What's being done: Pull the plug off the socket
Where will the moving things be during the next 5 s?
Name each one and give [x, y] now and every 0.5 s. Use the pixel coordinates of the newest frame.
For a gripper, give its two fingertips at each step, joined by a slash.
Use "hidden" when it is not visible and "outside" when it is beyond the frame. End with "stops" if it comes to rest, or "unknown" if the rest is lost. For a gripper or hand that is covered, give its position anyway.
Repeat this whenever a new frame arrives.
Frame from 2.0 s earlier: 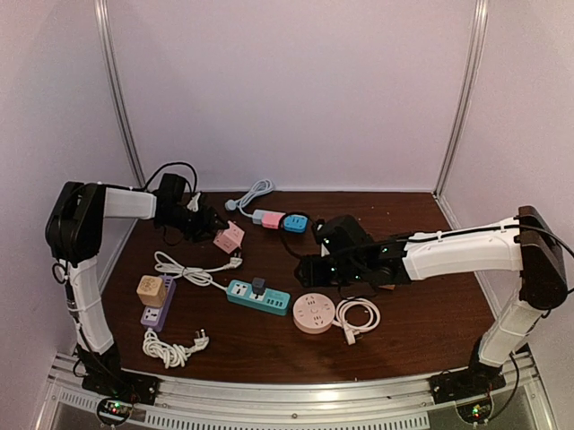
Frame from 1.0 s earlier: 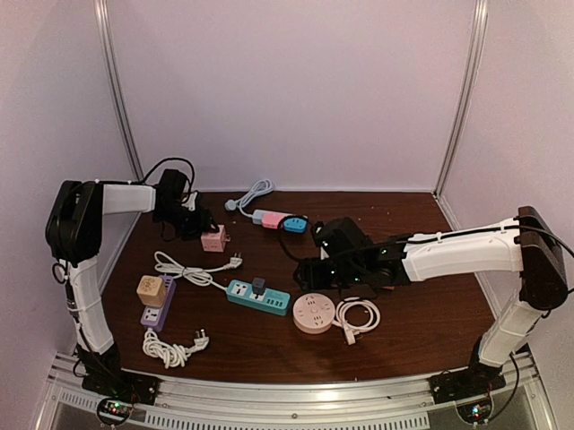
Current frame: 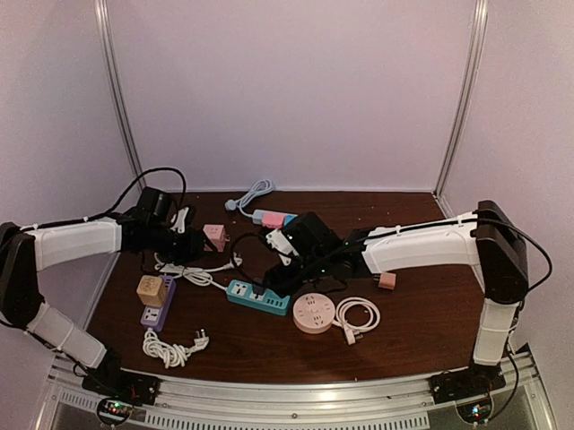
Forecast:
teal power strip: [258, 297] [258, 298] [256, 302] [257, 308] [265, 309] stops
small dark gray plug: [258, 286] [258, 286] [256, 290] [254, 296] hidden hidden hidden hidden hidden [332, 265] [335, 268]
robot's left gripper: [201, 256]/[216, 251] [204, 272]/[217, 266] [208, 273]/[219, 267] [242, 287]/[245, 285] [258, 295]/[260, 294] [258, 293]/[258, 293] [258, 295]/[258, 295] [259, 293]/[259, 293] [264, 268]/[264, 268] [243, 264]/[243, 264] [234, 272]/[235, 272]
robot's right gripper: [265, 284]/[283, 270] [255, 296]/[268, 279] [254, 293]/[259, 287] [259, 300]/[268, 294] [264, 298]/[273, 292] [264, 298]/[273, 292] [262, 291]/[271, 285] [267, 270]/[277, 265] [310, 262]/[320, 260] [333, 263]/[341, 264] [331, 267]/[339, 269]

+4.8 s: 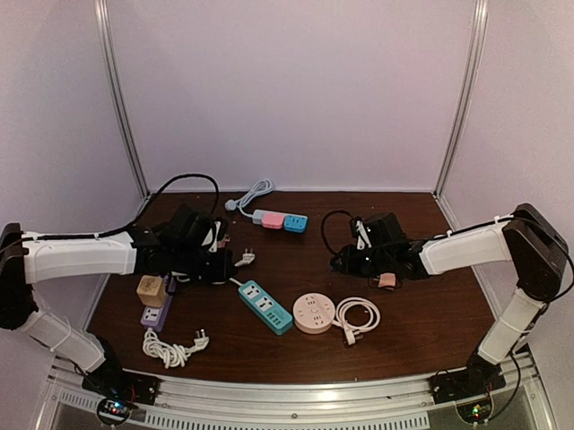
small dark gray plug: [335, 263] [334, 273] [333, 277] [334, 279] [335, 279] [335, 279] [335, 279] [335, 279] [335, 279] hidden hidden
beige cube adapter: [152, 291] [152, 291] [152, 291] [152, 291] [152, 291] [152, 291] [159, 290] [180, 291] [192, 298] [201, 305] [204, 307]
purple power strip: [159, 303] [159, 303] [159, 303] [159, 303] [159, 303] [159, 303] [167, 301] [189, 302] [203, 307] [212, 315] [214, 317]
robot's left gripper: [235, 271]/[236, 271] [233, 271]/[234, 271] [232, 270]/[233, 270] [222, 268]/[225, 268] [172, 260]/[192, 259] [134, 274]/[168, 270] [148, 290]/[169, 289] [171, 290]/[192, 286] [181, 296]/[201, 292] [192, 306]/[212, 302] [193, 306]/[213, 303]
robot's right gripper: [332, 262]/[339, 264] [331, 271]/[339, 272] [332, 274]/[341, 276] [335, 275]/[348, 278] [332, 273]/[358, 275] [328, 274]/[356, 274] [327, 275]/[356, 274] [310, 273]/[338, 271] [253, 273]/[273, 273] [225, 283]/[226, 283] [220, 296]/[220, 296]

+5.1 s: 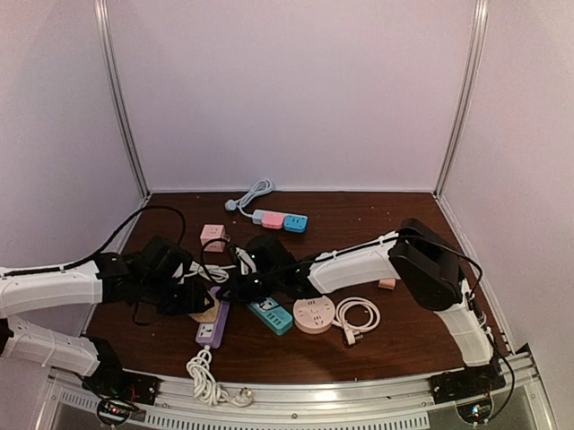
beige cube adapter: [205, 307] [197, 307] [202, 306] [201, 305] [200, 303] [193, 296] [195, 293] [196, 285] [197, 279] [184, 265] [168, 245]
purple power strip: [214, 317] [207, 318] [212, 316] [212, 315] [212, 314] [207, 306] [210, 302] [213, 291] [215, 285] [213, 281] [216, 294]
robot's left gripper: [192, 306]/[213, 303] [186, 304]/[207, 302] [192, 304]/[212, 302] [191, 303]/[210, 299] [191, 303]/[209, 297] [184, 295]/[203, 290] [185, 292]/[202, 286] [187, 286]/[203, 276] [189, 283]/[204, 272] [181, 262]/[194, 251] [154, 247]/[171, 235]
robot's right gripper: [218, 296]/[218, 296] [216, 296]/[216, 296] [219, 296]/[219, 296] [218, 295]/[218, 295] [217, 295]/[217, 295] [223, 305]/[223, 305] [237, 305]/[241, 305] [224, 295]/[242, 293] [214, 301]/[224, 300] [219, 299]/[227, 299] [220, 310]/[229, 309]

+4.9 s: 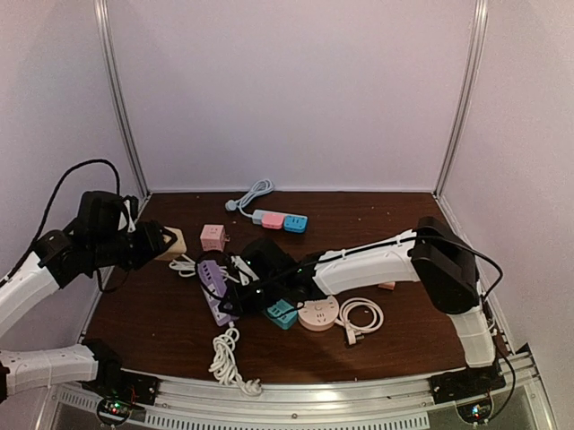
beige cube adapter: [170, 245] [159, 249] [160, 252] [159, 255] [174, 234] [180, 225] [183, 236] [183, 237] [179, 238] [172, 241] [171, 241]
purple power strip: [217, 292] [209, 304] [214, 310] [218, 312] stops
robot's left gripper: [158, 249]/[174, 237] [150, 254]/[167, 243] [150, 258]/[167, 247] [149, 261]/[164, 249] [169, 235]/[180, 222] [175, 232]/[184, 219] [178, 242]/[188, 230] [176, 243]/[187, 230] [169, 248]/[186, 233] [160, 243]/[177, 231] [158, 235]/[174, 224]
robot's right gripper: [220, 309]/[229, 307] [214, 323]/[221, 320] [213, 326]/[230, 319] [216, 316]/[240, 304] [249, 295]/[280, 280] [290, 281]/[324, 269] [293, 279]/[326, 269] [293, 279]/[327, 269] [294, 279]/[328, 269] [295, 278]/[329, 268] [307, 261]/[340, 257]

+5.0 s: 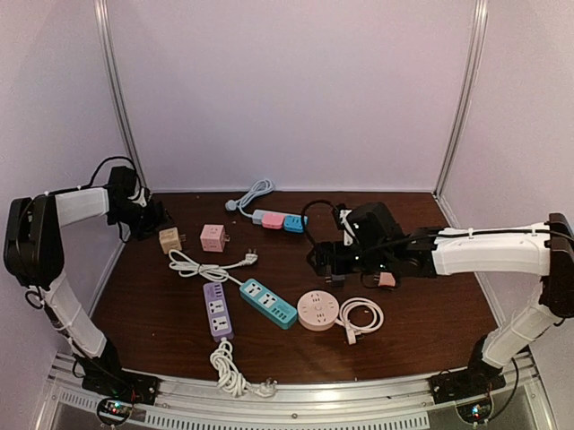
small dark gray plug: [335, 279] [335, 279] [335, 279] [335, 279] [335, 279] [338, 284] [346, 297] stops
light blue power strip: [280, 219] [280, 219] [280, 219] [280, 219] [283, 223] [291, 237] [294, 256] stops
blue plug adapter: [295, 224] [295, 224] [295, 224] [295, 224] [298, 227] [308, 242] [312, 261] [313, 262] [311, 260] stops
flat pink plug adapter: [273, 220] [273, 220] [273, 220] [273, 220] [276, 224] [284, 240] [287, 260] stops
robot's left gripper: [158, 233]/[174, 222] [185, 242]/[204, 235] [191, 239]/[209, 232] [193, 240]/[210, 233] [201, 244]/[219, 236] [235, 250]/[254, 244] [273, 249]/[282, 244] [287, 252]/[290, 251] stops
robot's right gripper: [308, 258]/[341, 256] [293, 230]/[318, 239] [295, 223]/[312, 239] [296, 222]/[302, 234] [299, 220]/[300, 224] [312, 241]/[312, 245] [316, 261]/[316, 265] [316, 261]/[316, 266] [314, 258]/[314, 262] stops

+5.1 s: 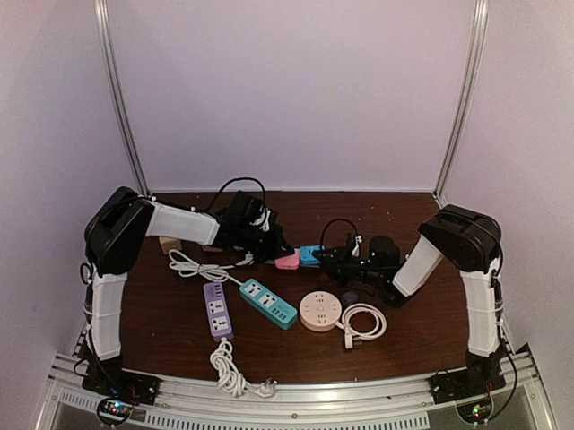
blue plug adapter: [311, 255] [325, 232] [383, 237] [430, 256] [432, 264] [431, 269] stops
robot's left gripper: [291, 254]/[291, 254] [292, 252]/[292, 252] [290, 245]/[292, 244] [294, 233]/[295, 232] [289, 236]/[292, 236] [287, 240]/[291, 239] [276, 252]/[286, 249] [267, 256]/[281, 247] [269, 264]/[283, 253] [275, 267]/[287, 256] [282, 263]/[288, 254]
robot's right gripper: [314, 253]/[314, 257] [325, 233]/[325, 236] [379, 223]/[383, 225] [435, 253]/[440, 253] [434, 264]/[440, 264] [420, 261]/[435, 262] [388, 250]/[405, 252] [323, 246]/[325, 247] [307, 252]/[308, 253] [305, 255]/[305, 255] [303, 254]/[303, 254]

